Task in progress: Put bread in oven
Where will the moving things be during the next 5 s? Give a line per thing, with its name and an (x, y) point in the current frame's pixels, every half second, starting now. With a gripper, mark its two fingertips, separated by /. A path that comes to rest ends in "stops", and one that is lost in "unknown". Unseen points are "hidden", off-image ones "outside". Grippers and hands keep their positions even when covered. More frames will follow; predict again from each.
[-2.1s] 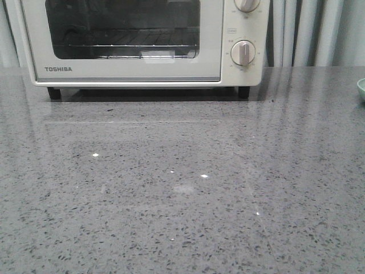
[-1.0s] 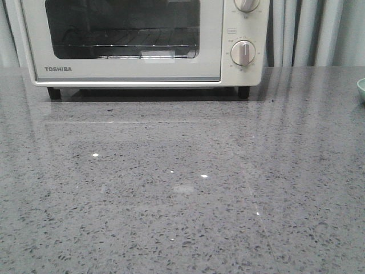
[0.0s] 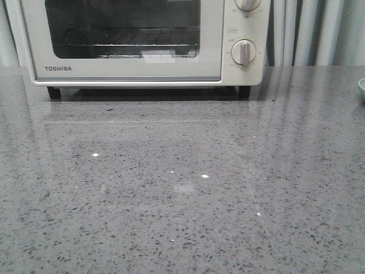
oven door with glass window: (123, 29) (123, 29) (123, 29) (123, 29) (123, 29) (123, 29) (117, 34) (117, 103) stops

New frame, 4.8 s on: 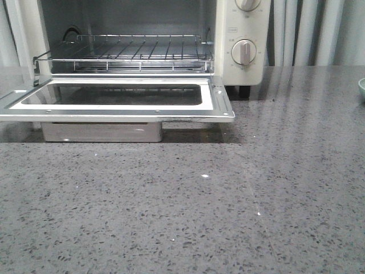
golden croissant bread: hidden hidden hidden hidden hidden hidden (319, 7) (262, 0) (209, 9) (156, 17) (136, 23)

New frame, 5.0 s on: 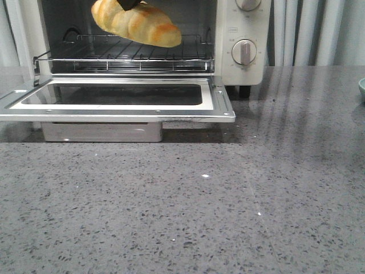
golden croissant bread: (136, 23) (140, 22) (149, 38) stops
black robot gripper: (125, 10)/(139, 10) (132, 9)/(144, 9) (111, 18)/(155, 20) (88, 13)/(130, 3) outside outside outside outside outside outside outside

